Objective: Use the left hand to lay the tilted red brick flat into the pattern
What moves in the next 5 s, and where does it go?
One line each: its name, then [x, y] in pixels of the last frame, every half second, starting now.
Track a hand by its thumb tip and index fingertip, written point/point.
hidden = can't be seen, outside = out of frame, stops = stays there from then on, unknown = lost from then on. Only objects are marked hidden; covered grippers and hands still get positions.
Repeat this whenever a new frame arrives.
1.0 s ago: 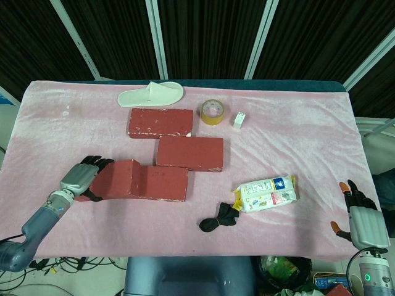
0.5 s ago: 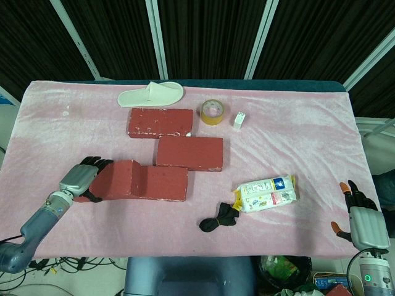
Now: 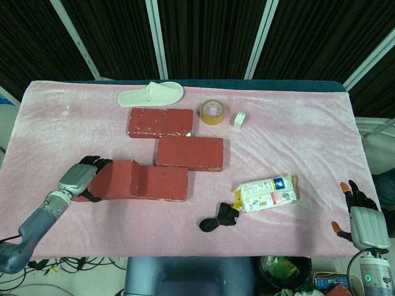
red brick: [106, 180] [102, 163] [110, 139] [118, 142] [117, 146] [117, 147] [123, 147] stops
left hand: [101, 199]/[112, 161] [97, 181]/[110, 143] [106, 157]/[122, 120] [115, 159]/[130, 123] [115, 161]/[129, 126] [115, 162]/[129, 127] [120, 163]/[135, 128] [121, 163]/[136, 128] [122, 165]/[135, 128] [120, 162]/[131, 125] [83, 182]/[89, 139]

